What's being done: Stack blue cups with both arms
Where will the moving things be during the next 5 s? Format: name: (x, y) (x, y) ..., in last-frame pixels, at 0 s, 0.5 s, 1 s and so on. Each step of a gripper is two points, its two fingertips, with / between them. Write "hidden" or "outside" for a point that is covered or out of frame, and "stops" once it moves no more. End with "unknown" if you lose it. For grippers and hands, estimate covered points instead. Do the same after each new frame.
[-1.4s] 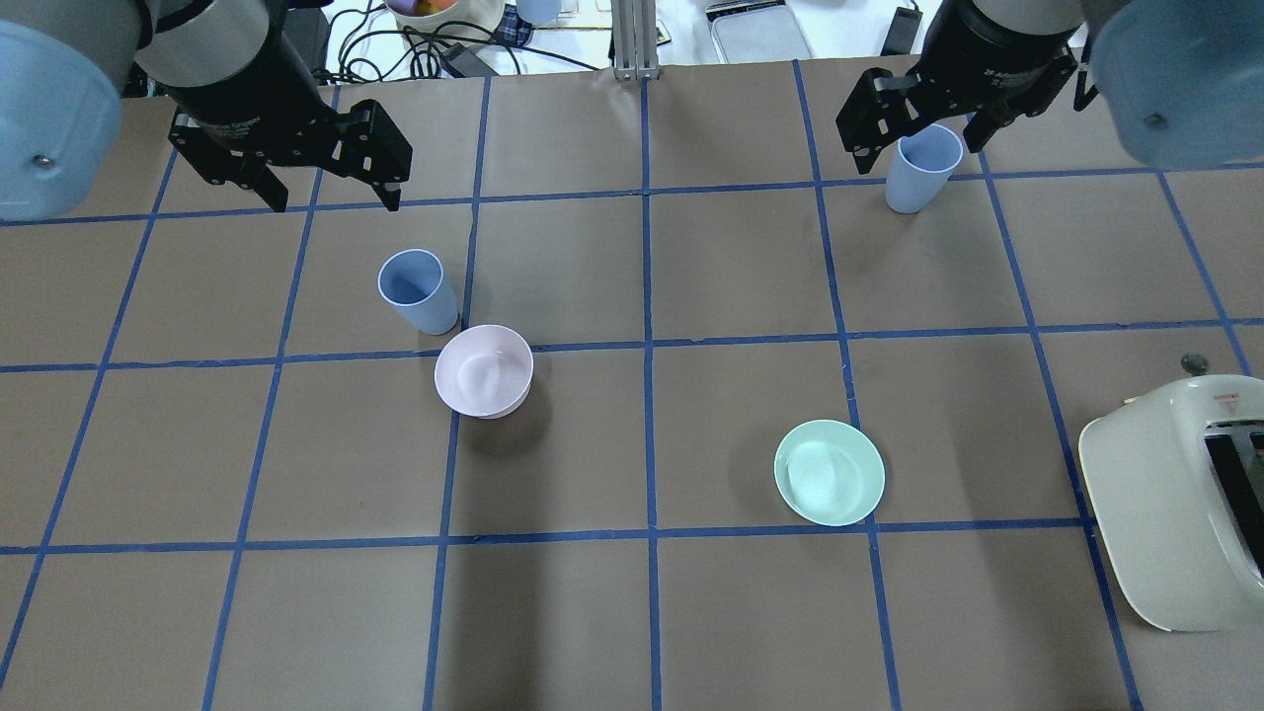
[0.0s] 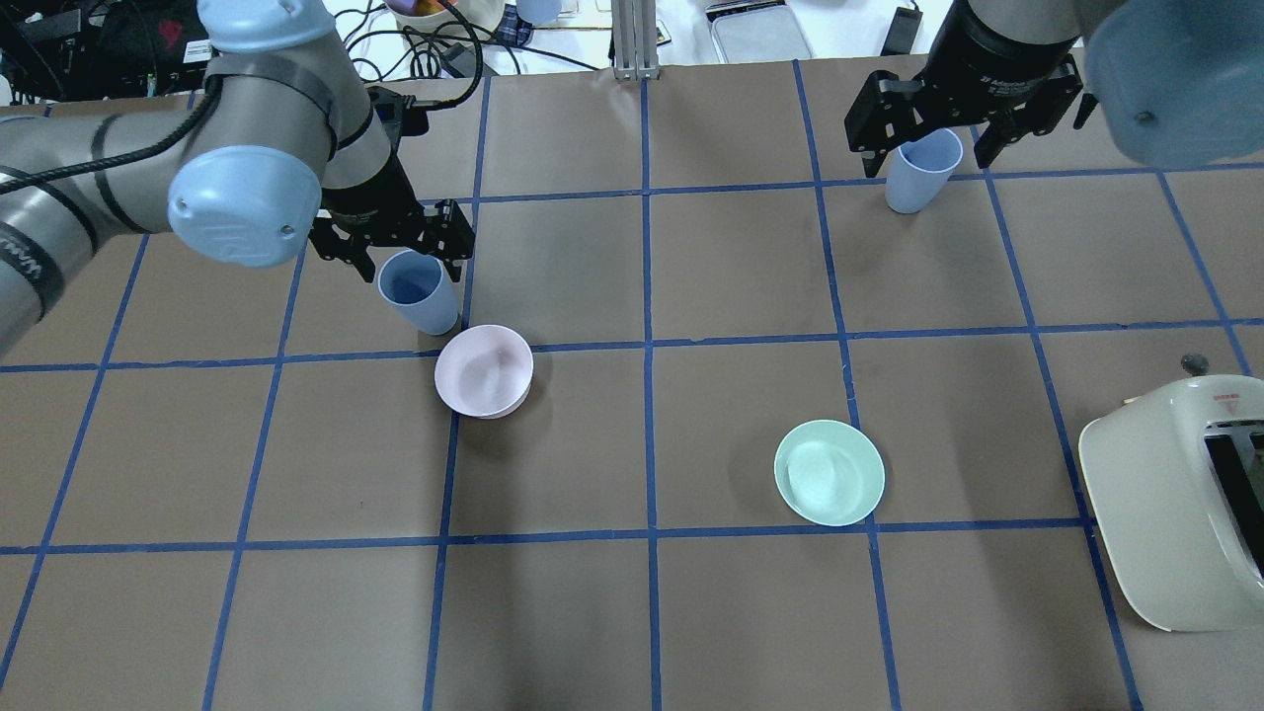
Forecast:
blue cup: (419, 290) (420, 292) (423, 283) (454, 252) (562, 234) (631, 215) stops
blue cup: (920, 168) (920, 168) (920, 168) (920, 168) (920, 168) (920, 168) (920, 168) (920, 168) (915, 165) (895, 149) (768, 149)
robot's left gripper: (373, 274)/(452, 273) (407, 285)/(467, 285) (437, 291)/(451, 291) (480, 245)/(484, 245) (587, 221)/(591, 220) (657, 202)/(660, 201) (641, 210)/(655, 208) (600, 184)/(665, 179) (501, 176)/(589, 174) (409, 212)/(513, 216) (381, 226)/(479, 232)
robot's right gripper: (871, 169)/(972, 161) (882, 170)/(985, 161) (884, 171)/(987, 163) (887, 168)/(989, 160) (952, 124)/(1041, 116) (953, 109)/(1027, 102) (924, 124)/(992, 119) (924, 158)/(972, 155) (940, 162)/(946, 162) (901, 137)/(904, 136) (780, 129)/(784, 128)

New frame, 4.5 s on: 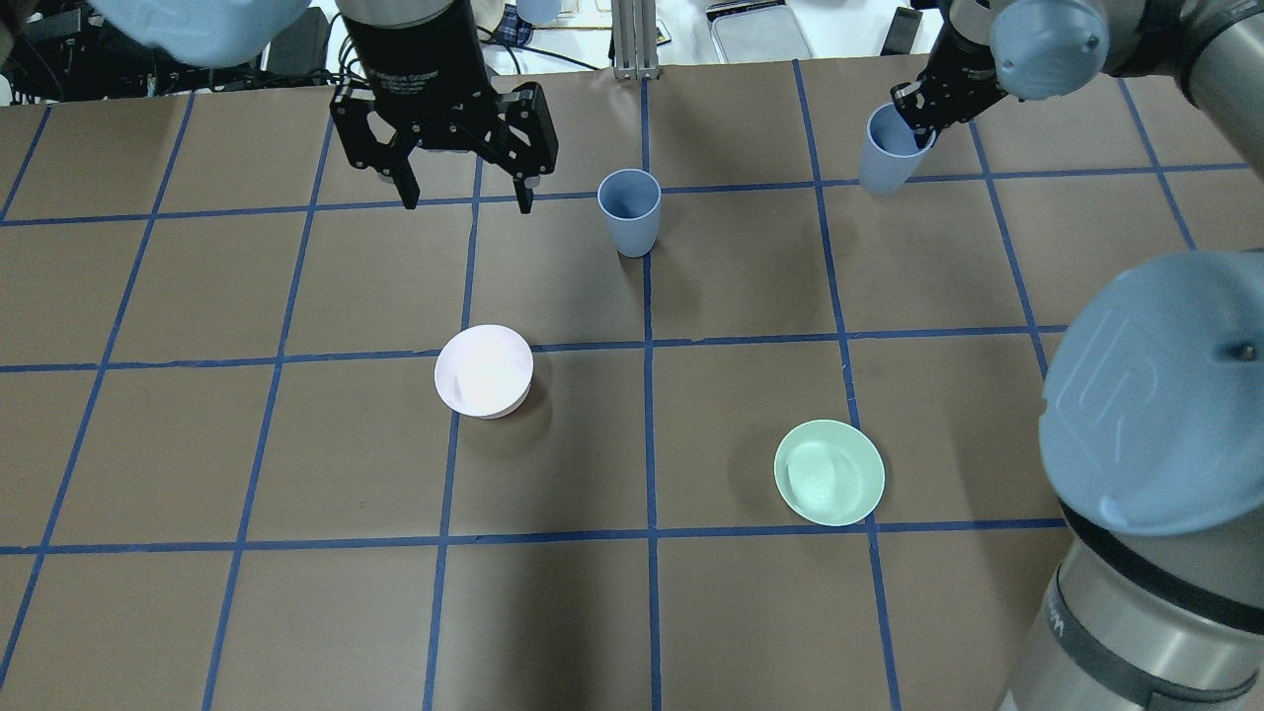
blue cup: (895, 148) (765, 149) (671, 152) (655, 159) (639, 166) (626, 173) (627, 177) stops
robot's left gripper: (409, 213)/(512, 217) (379, 226)/(477, 232) (346, 216)/(445, 218) (342, 215)/(441, 216) stops
robot's right gripper: (899, 136)/(902, 136) (777, 129)/(780, 129) (690, 157)/(694, 158) (662, 158)/(666, 158) (653, 163)/(657, 163) (657, 171)/(660, 171) (645, 161)/(680, 165) (706, 103)/(781, 104) (813, 119)/(900, 107) (839, 190)/(937, 177) (822, 189)/(919, 176)

